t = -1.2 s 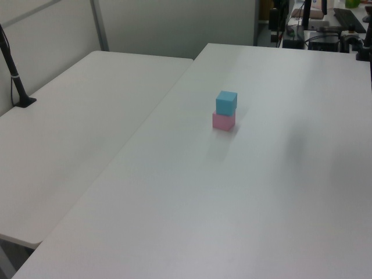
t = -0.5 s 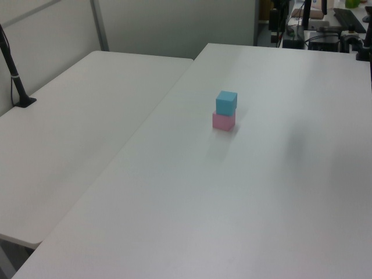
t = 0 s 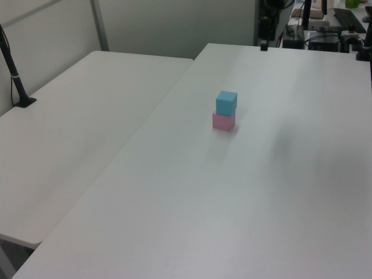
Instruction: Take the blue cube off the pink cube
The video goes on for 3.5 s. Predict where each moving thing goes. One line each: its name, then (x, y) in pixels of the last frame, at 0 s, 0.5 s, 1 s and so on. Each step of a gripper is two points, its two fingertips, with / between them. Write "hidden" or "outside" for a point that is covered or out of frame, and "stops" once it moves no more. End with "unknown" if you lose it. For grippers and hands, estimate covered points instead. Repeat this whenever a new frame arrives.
blue cube: (227, 103) (227, 103) (227, 103) (226, 103) (228, 97) (241, 85) (247, 90) (246, 93)
gripper: (272, 41)/(265, 50) (246, 66)/(239, 77) (235, 88)/(229, 101) (235, 93)/(229, 106) (228, 100)/(223, 108) (243, 82)/(239, 91) (248, 89)/(245, 97) (246, 75)/(241, 88)

